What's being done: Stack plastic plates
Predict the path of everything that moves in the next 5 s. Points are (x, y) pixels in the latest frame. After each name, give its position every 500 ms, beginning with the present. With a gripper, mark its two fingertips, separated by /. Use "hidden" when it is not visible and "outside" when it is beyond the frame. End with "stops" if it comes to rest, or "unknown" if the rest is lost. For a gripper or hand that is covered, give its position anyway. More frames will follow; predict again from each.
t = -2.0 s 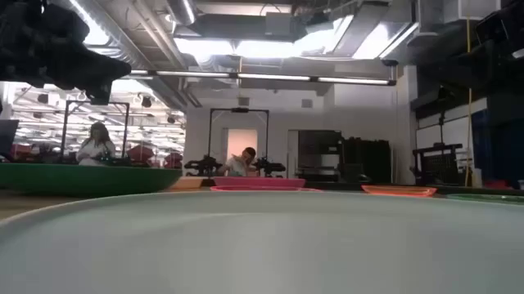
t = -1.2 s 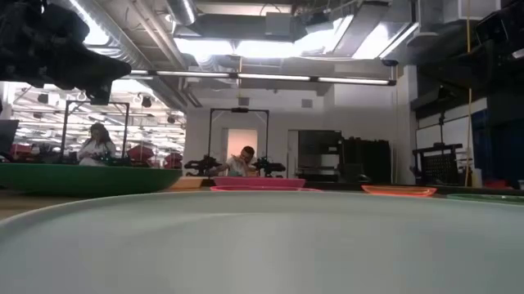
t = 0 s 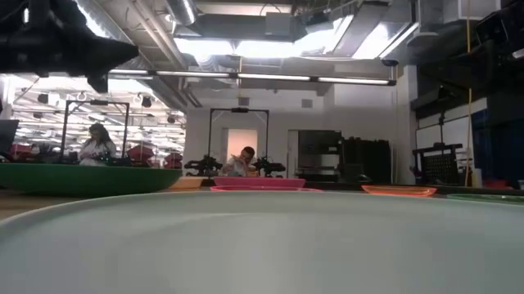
dark green deep plate: (84, 179) (84, 179) (84, 179) (84, 179) (84, 179) (84, 179) (90, 177) (106, 172) (123, 167) (145, 143) (171, 106)
peach plate: (160, 182) (160, 182) (160, 182) (160, 182) (160, 182) (160, 182) (160, 182) hidden hidden hidden (137, 181)
robot's left gripper: (138, 49)/(138, 49) (142, 43)/(141, 42) (159, 41)/(158, 41) (176, 32)/(175, 29) (196, 65)/(194, 55) (166, 122)/(165, 119) (132, 172)/(131, 176) (128, 187)/(126, 191) (129, 169)/(128, 169) (140, 147)/(140, 147) (154, 89)/(153, 89)
robot's right gripper: (420, 66)/(419, 67) (420, 63)/(419, 64) (412, 60)/(411, 61) (423, 24)/(422, 26) (428, 15)/(417, 27) outside/(422, 3) (429, 1)/(418, 14) stops

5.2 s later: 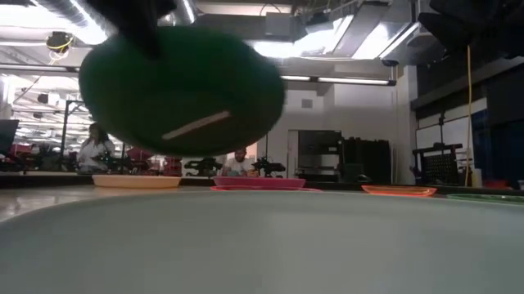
dark green deep plate: (182, 91) (230, 91) (279, 91) (291, 134) (280, 206) (288, 201) stops
robot's left gripper: (160, 52)/(160, 52) outside outside (194, 14)/outside outside (220, 79)/(218, 76) (221, 129)/(218, 131) (229, 166)/(224, 171) (233, 181)/(229, 185) (232, 182)/(232, 183) (240, 143)/(240, 143)
robot's right gripper: outside/(417, 14) outside/(417, 14) (428, 1)/(416, 18) (428, 3)/(415, 20) (428, 3)/(415, 21) (425, 7)/(414, 23) (421, 12)/(412, 27) (418, 18)/(410, 33) stops

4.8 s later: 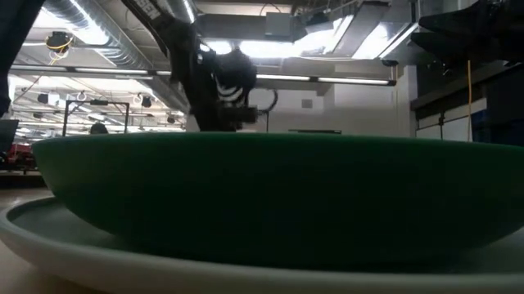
opaque magenta plate: hidden (258, 114) (262, 73) (264, 60) (263, 94) (264, 113) hidden hidden hidden hidden hidden
robot's left gripper: (236, 170)/(236, 171) (244, 101)/(243, 101) outside (186, 6)/(181, 2) (197, 27)/(192, 23) (198, 17)/outside (197, 28)/(192, 24) (180, 91)/(180, 92) (166, 106)/(171, 110) (156, 151)/(162, 152) (155, 163)/(163, 164)

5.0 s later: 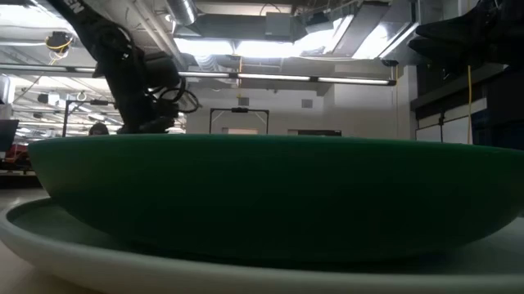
peach plate: hidden hidden hidden hidden hidden hidden (228, 127) (249, 86) (269, 76) hidden hidden
robot's left gripper: (155, 163)/(163, 164) (159, 173)/(166, 173) (159, 186)/(164, 187) (163, 186)/(164, 186) (165, 184)/(165, 185) (185, 167)/(185, 167) (225, 124)/(225, 124) (228, 58)/(227, 57) (210, 19)/(207, 16) (219, 55)/(214, 51) (220, 49)/(198, 29)

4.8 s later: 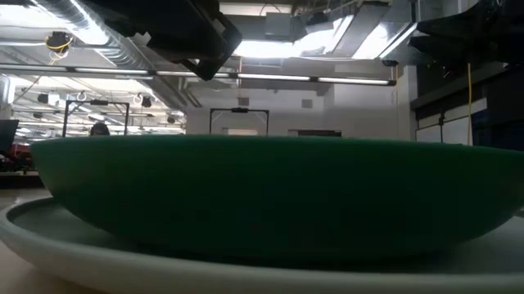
robot's left gripper: (217, 48)/(199, 32) (256, 69)/(253, 61) (253, 119)/(261, 116) (230, 152)/(240, 149) (228, 167)/(237, 160) (226, 185)/(235, 180) (233, 191)/(241, 187) (234, 191)/(236, 190) (235, 181)/(235, 181) (237, 122)/(237, 122) (237, 81)/(237, 81)
robot's right gripper: (415, 24)/(409, 38) (415, 24)/(409, 38) (415, 25)/(409, 39) (415, 25)/(409, 39) (414, 28)/(408, 41) (414, 28)/(408, 41) (413, 29)/(408, 42) (411, 32)/(408, 45) stops

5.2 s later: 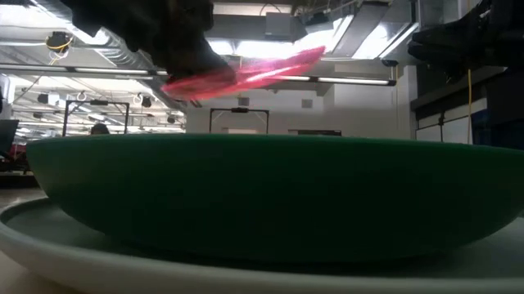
translucent pink plate: (244, 76) (262, 100) (280, 128) (281, 136) hidden hidden hidden hidden hidden hidden hidden
robot's left gripper: (233, 77)/(233, 76) (248, 89)/(248, 89) (256, 123)/(256, 123) (256, 127)/(256, 127) (242, 122)/(238, 113) (143, 118)/(137, 108) (121, 139)/(116, 134) (81, 155)/(74, 148) (15, 163)/outside outside outside

